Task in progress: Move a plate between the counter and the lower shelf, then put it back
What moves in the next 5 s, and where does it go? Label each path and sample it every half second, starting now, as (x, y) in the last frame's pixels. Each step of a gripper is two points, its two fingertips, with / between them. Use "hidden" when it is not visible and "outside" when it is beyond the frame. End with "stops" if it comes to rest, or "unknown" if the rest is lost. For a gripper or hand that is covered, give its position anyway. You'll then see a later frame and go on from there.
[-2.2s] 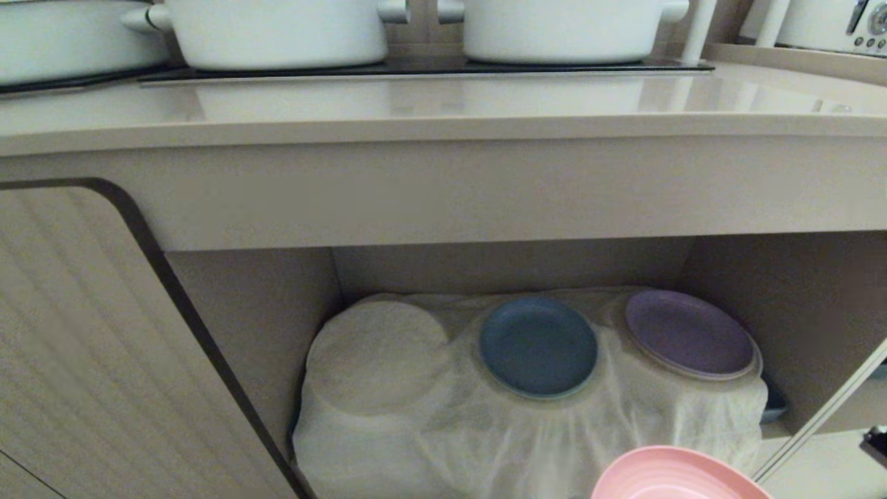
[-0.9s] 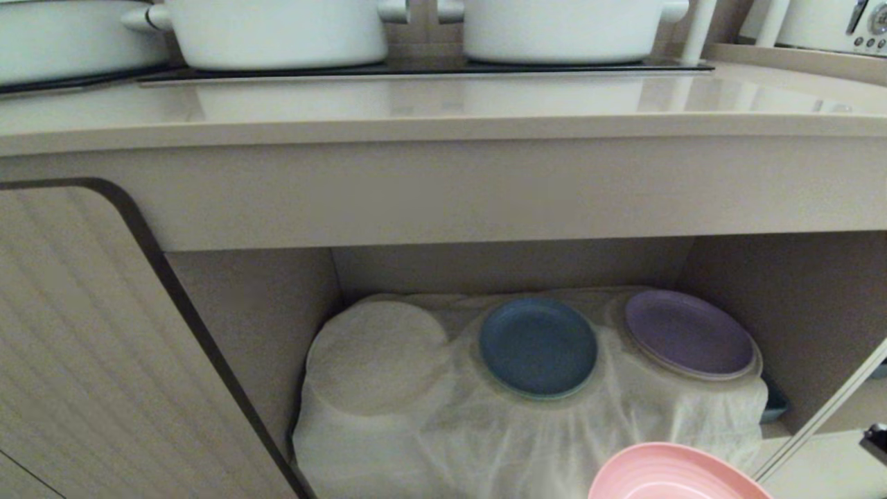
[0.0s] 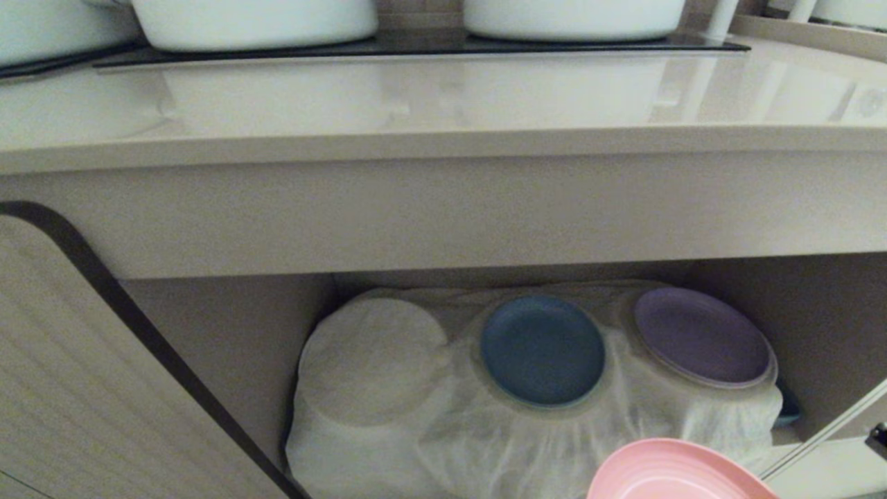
pink plate: (683, 492) (685, 491) (685, 491) (685, 491) (685, 491) (685, 492) (684, 492) (682, 491) (681, 489) (666, 470) (626, 435)
robot's right gripper: outside outside outside outside outside outside outside outside outside (761, 492)/(765, 492) (702, 426)/(705, 427)

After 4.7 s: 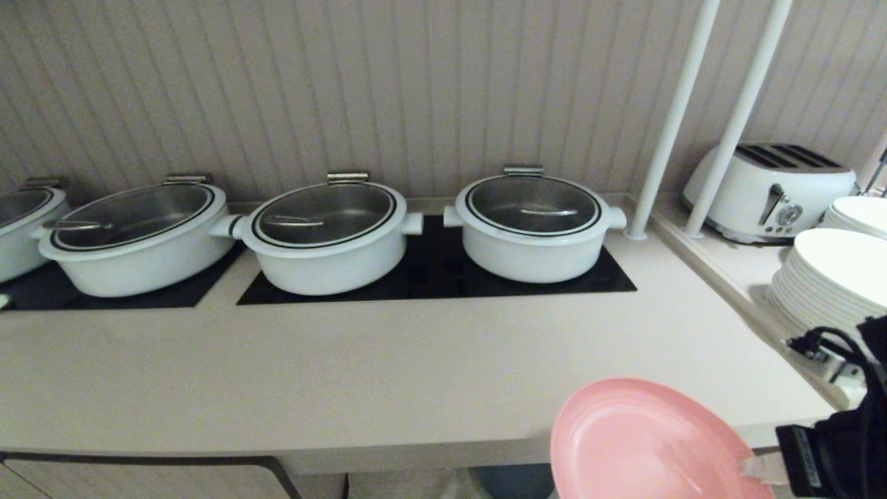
pink plate: (661, 463) (609, 421) (581, 396) (555, 372) (550, 371) (546, 366) (543, 361) stops
robot's right gripper: (745, 474)/(750, 475) (680, 411)/(684, 412) (637, 382)/(640, 382) (614, 367)/(617, 368) (609, 372)/(612, 373) (605, 369)/(608, 370) (601, 364)/(604, 365) (599, 361)/(602, 362) (599, 360)/(602, 361) (584, 355)/(617, 365) (581, 347)/(629, 362)

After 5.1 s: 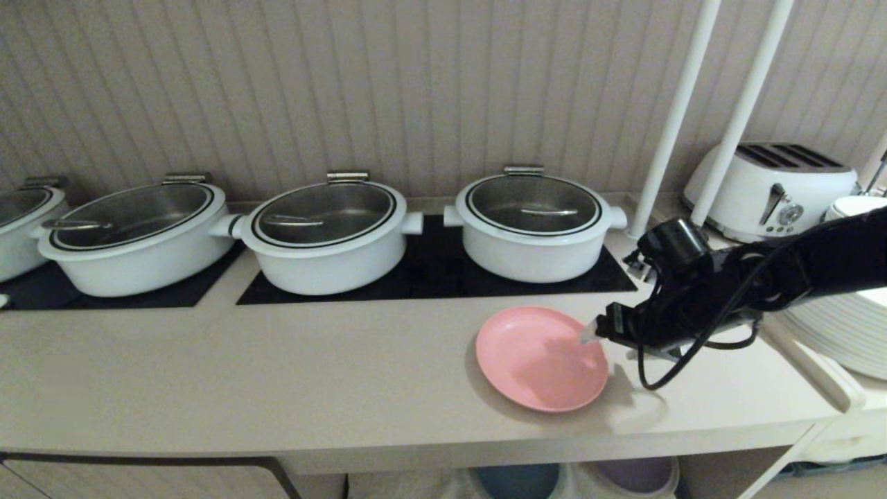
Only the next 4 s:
robot's right gripper: (581, 344)/(632, 359) (600, 350)/(649, 365) (664, 365)/(667, 366) (751, 374)/(754, 374) (851, 451)/(855, 450) outside outside outside outside

